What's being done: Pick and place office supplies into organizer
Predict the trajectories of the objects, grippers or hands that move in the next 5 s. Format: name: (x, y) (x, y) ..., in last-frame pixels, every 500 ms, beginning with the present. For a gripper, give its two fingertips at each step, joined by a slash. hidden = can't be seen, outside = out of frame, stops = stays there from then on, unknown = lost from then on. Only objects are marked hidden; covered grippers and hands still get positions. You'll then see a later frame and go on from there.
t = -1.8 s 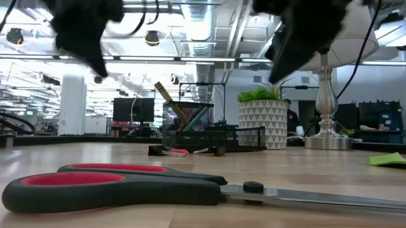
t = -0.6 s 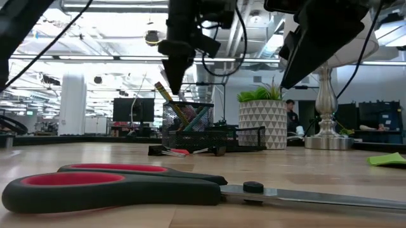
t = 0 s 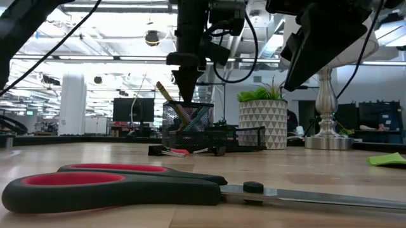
black binder clip: (164, 151) (164, 151) (164, 151) (164, 151) (164, 151) (164, 151) (164, 151) (166, 151) (173, 151) (177, 152) (179, 152)
robot's left gripper: (186, 102)/(185, 103) (187, 93)/(186, 94) (186, 14)/(186, 12) (127, 9)/(127, 8) (141, 57)/(139, 53) (162, 95)/(160, 92) (171, 123)/(164, 127) (163, 138)/(153, 139) (161, 155)/(155, 159) (160, 154)/(154, 157) (170, 145)/(170, 148)
robot's right gripper: (292, 86)/(288, 89) (292, 86)/(288, 89) (296, 70)/(293, 74) (293, 4)/(292, 9) (301, 52)/(298, 58) (296, 58)/(294, 63) (295, 63)/(293, 67) (296, 63)/(293, 67) (296, 65)/(294, 69) stops

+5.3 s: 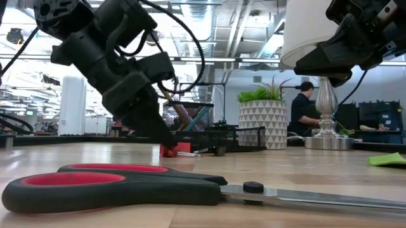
purple pen: (187, 122) (187, 122) hidden hidden (182, 123) (178, 123) (173, 123) stops
black binder clip: (180, 152) (181, 152) (207, 137) (209, 130) (206, 125) (205, 131) (204, 139) stops
black mesh desk organizer: (209, 130) (209, 130) (209, 130) (207, 130) (204, 130) (198, 130) (190, 129) stops
yellow pencil: (178, 111) (178, 111) hidden hidden (180, 112) (180, 112) (181, 111) (173, 111) (157, 112) stops
yellow pencil: (178, 113) (178, 113) hidden hidden hidden hidden (185, 109) (181, 108) (166, 115) stops
teal pen: (192, 124) (192, 124) (192, 124) (190, 125) (187, 125) (182, 125) (177, 125) stops
robot's left gripper: (175, 145)/(175, 147) (173, 160)/(174, 164) (184, 153)/(186, 154) (214, 109)/(220, 110) (202, 117)/(209, 119) (195, 117)/(205, 121) (211, 106)/(219, 109) (203, 64)/(206, 60) (129, 58)/(126, 63) (123, 12)/(127, 10) (131, 90)/(134, 81)
robot's right gripper: (297, 67)/(295, 71) (297, 70)/(295, 73) (297, 70)/(295, 74) (297, 70)/(295, 74) (298, 70)/(296, 73) (298, 70)/(296, 73) (298, 71)/(296, 74) (301, 71)/(298, 75) (309, 65)/(306, 70) (312, 61)/(308, 66) (314, 60)/(310, 65)

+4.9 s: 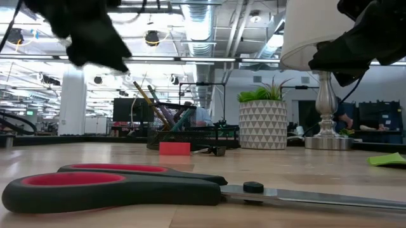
purple pen: (173, 123) (173, 123) (175, 123) (180, 123) stops
red eraser: (175, 149) (175, 149) (175, 149) (175, 149) (185, 131) (202, 101) (197, 109) (185, 134) (184, 137) stops
black binder clip: (212, 151) (212, 151) (212, 151) (212, 151) (215, 151) (223, 151) stops
black mesh desk organizer: (190, 129) (190, 129) (192, 129) (197, 130) stops
yellow pencil: (157, 112) (157, 112) (159, 112) (166, 113) stops
yellow pencil: (166, 115) (166, 115) (168, 115) (173, 115) stops
teal pen: (177, 125) (177, 125) (179, 126) (184, 126) stops
robot's left gripper: (131, 70)/(132, 58) (114, 127)/(119, 122) (143, 149)/(144, 151) (167, 153)/(170, 156) (175, 150)/(176, 150) (202, 96)/(202, 96) (195, 109)/(196, 109) (191, 110)/(196, 111) (210, 69)/(215, 66) (169, 9)/(172, 5) (150, 27)/(152, 26)
robot's right gripper: (314, 60)/(310, 66) (314, 60)/(310, 66) (314, 61)/(309, 66) (314, 61)/(309, 66) (314, 61)/(309, 66) (315, 67)/(311, 71) (317, 71)/(313, 76) (317, 71)/(313, 76) (305, 53)/(302, 58) (257, 81)/(256, 83) (224, 137)/(223, 132)

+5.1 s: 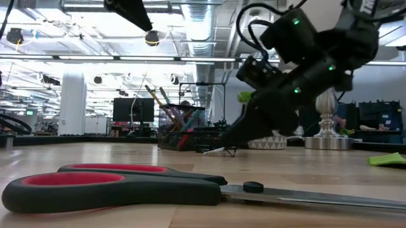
black binder clip: (223, 151) (227, 153) (231, 153) (228, 153) (218, 143) (184, 107) (190, 124) (195, 138) stops
robot's left gripper: (149, 30)/(151, 29) (149, 31)/(151, 30) (149, 31)/(151, 30) (149, 32)/(151, 31) (153, 29)/(155, 28) (153, 29)/(155, 27) (153, 29)/(155, 27) (153, 29)/(155, 27) (150, 23)/(147, 19) outside outside
robot's right gripper: (219, 144)/(220, 140) (222, 150)/(220, 150) (229, 155)/(223, 152) (230, 168)/(225, 163) (213, 151)/(212, 150) (187, 109)/(190, 109) (191, 124)/(196, 123) (185, 116)/(191, 115) (207, 64)/(207, 71) (247, 25)/(243, 39) (240, 43)/(244, 54)

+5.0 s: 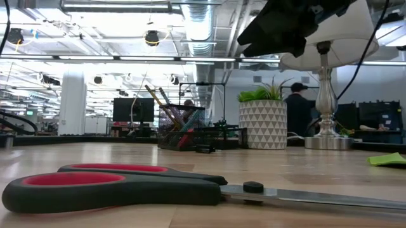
black binder clip: (206, 149) (206, 149) (206, 149) (203, 149) (200, 148) (200, 148) (201, 148) (201, 148) (200, 148) (200, 140) (198, 112)
robot's left gripper: outside (103, 28)/(94, 20) (114, 45)/(109, 39) (125, 53)/(122, 48) (127, 56)/(124, 52) (126, 56)/(124, 52) (125, 55)/(122, 50) stops
robot's right gripper: (240, 43)/(244, 54) (229, 60)/(235, 70) (212, 110)/(220, 114) (204, 146)/(213, 147) (192, 141)/(199, 142) (185, 137)/(192, 138) (190, 144)/(200, 143) (195, 156)/(202, 153) (191, 147)/(193, 147) (189, 141)/(191, 141) (194, 96)/(194, 96)

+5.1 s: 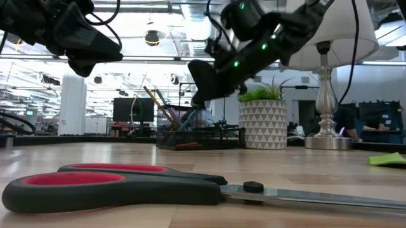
black binder clip: (198, 105) (190, 117) (189, 134) (190, 138) stops
robot's left gripper: (123, 57)/(119, 50) (122, 57)/(119, 49) (122, 57)/(119, 49) (123, 52)/(120, 43) (126, 42)/(122, 33) stops
robot's right gripper: (193, 99)/(193, 99) (188, 119)/(191, 119) (167, 97)/(170, 101) (193, 78)/(192, 85) (301, 113)/(298, 113) (401, 114)/(390, 116) (369, 137)/(361, 140) (385, 154)/(375, 155) (376, 154)/(366, 155) (387, 168)/(377, 168) (341, 170)/(340, 170)

